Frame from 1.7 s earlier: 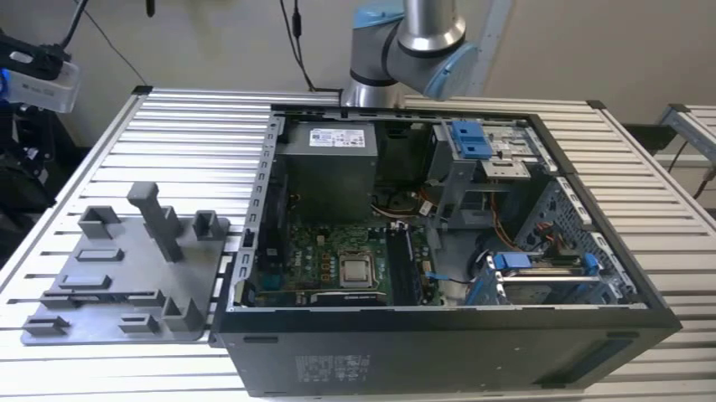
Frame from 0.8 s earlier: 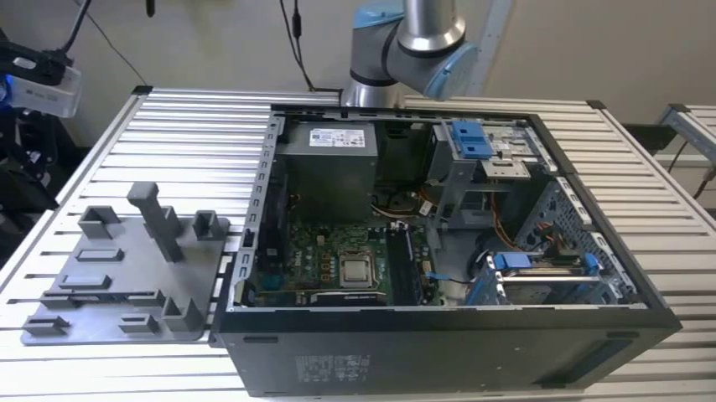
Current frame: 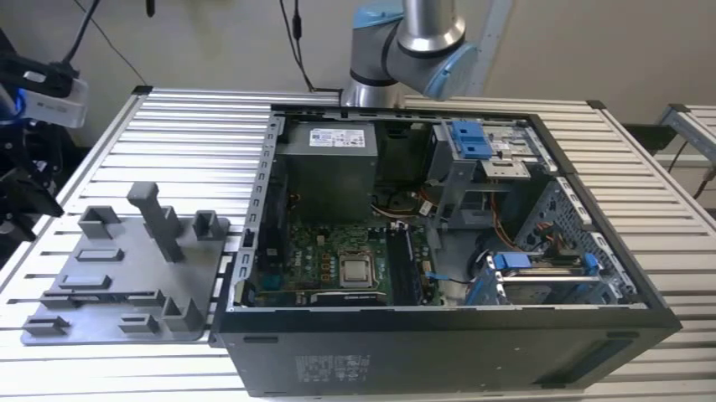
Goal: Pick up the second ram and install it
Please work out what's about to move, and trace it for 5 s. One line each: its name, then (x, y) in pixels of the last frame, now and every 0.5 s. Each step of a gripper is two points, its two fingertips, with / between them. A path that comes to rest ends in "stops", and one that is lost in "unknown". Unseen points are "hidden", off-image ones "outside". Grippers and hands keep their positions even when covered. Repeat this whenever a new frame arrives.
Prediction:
gripper: (55, 216)/(32, 240) (57, 219)/(35, 243) (60, 223)/(39, 247) (64, 228)/(44, 252) (68, 233)/(48, 257) (71, 237)/(54, 261) (73, 242)/(58, 266) (76, 247)/(62, 270) (81, 251)/(67, 274) (85, 255)/(72, 278) (89, 259)/(76, 282)

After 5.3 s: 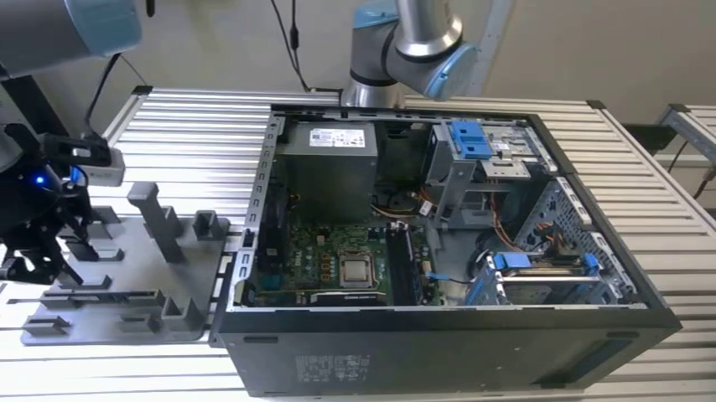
gripper: (91, 261)/(78, 284) (93, 264)/(80, 287) (94, 267)/(82, 290) (96, 270)/(84, 293) (99, 274)/(88, 296) (102, 277)/(92, 300) (104, 281)/(95, 303) (106, 282)/(97, 305) stops

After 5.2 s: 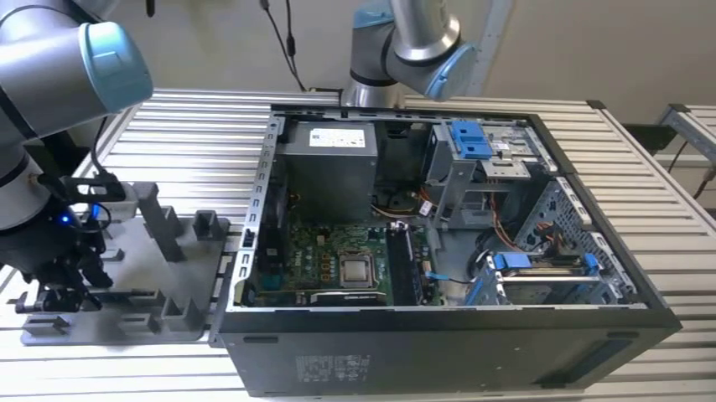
RAM stick: (101, 298) (100, 298) (100, 297) (100, 296) (100, 296) (100, 296) (98, 295) (96, 293) (93, 290) stops
gripper: (106, 287)/(97, 310) (106, 287)/(97, 309) (103, 295)/(101, 302) (103, 295)/(101, 301) (102, 297)/(101, 300) (102, 297)/(101, 300) (102, 296)/(101, 299) (99, 294)/(98, 297) (97, 291)/(96, 294) (95, 289)/(94, 291) (93, 286)/(92, 289)

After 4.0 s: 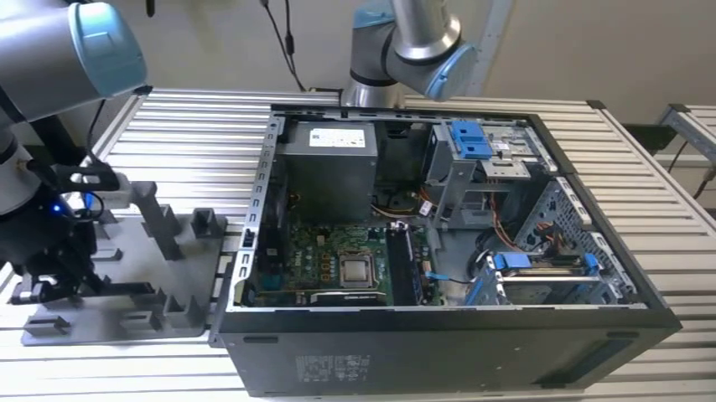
RAM stick: (93, 290) (91, 288) (89, 286) (88, 284) (86, 282) (85, 280) (84, 279) (82, 277) (81, 275) stops
gripper: (97, 291)/(96, 294) (95, 289)/(94, 291) (93, 286)/(92, 289) (92, 285)/(91, 287) (90, 283)/(89, 286) (89, 282)/(88, 284) (87, 279)/(86, 282) (86, 278)/(85, 281) (84, 276)/(83, 279) stops

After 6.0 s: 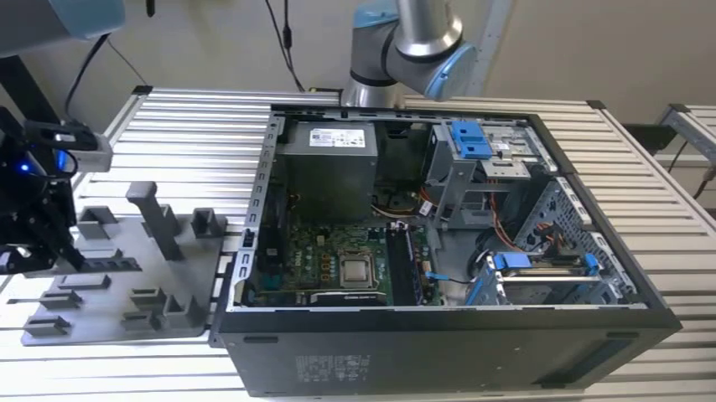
RAM stick: (76, 266) (73, 262) (71, 258) (68, 254) (66, 251) (63, 248) (61, 245) (59, 243) (58, 240) (56, 238) (54, 235)
gripper: (78, 268)/(76, 271) (75, 265)/(74, 268) (71, 260)/(70, 263) (68, 256)/(67, 258) (65, 252)/(64, 255) (63, 250)/(62, 252) (61, 247)/(60, 250) (59, 245)/(58, 247) (57, 242)/(56, 245) (55, 240)/(54, 242) (53, 237)/(52, 240)

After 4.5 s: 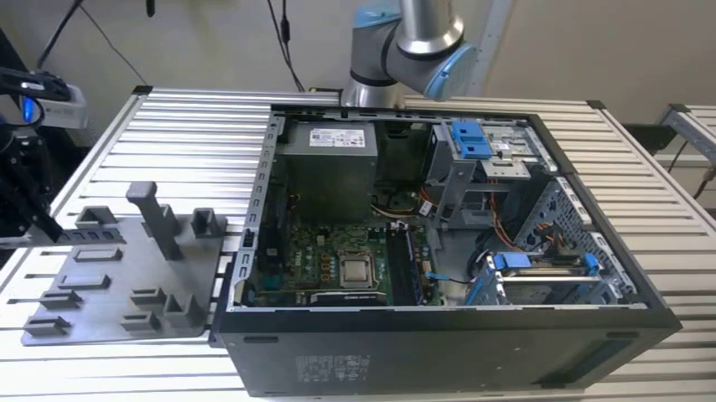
RAM stick: (56, 238) (54, 235) (52, 232) (51, 229) (48, 225) (44, 219) (36, 211) (27, 201) (19, 190) (12, 180) (9, 175)
gripper: (55, 240)/(54, 242) (53, 237)/(52, 240) (52, 234)/(50, 237) (49, 231)/(47, 234) (46, 228)/(45, 231) (41, 221)/(39, 224) (34, 213)/(32, 216) (26, 204)/(24, 207) (16, 192)/(13, 195) (6, 181)/(3, 184) (2, 177)/(0, 180)

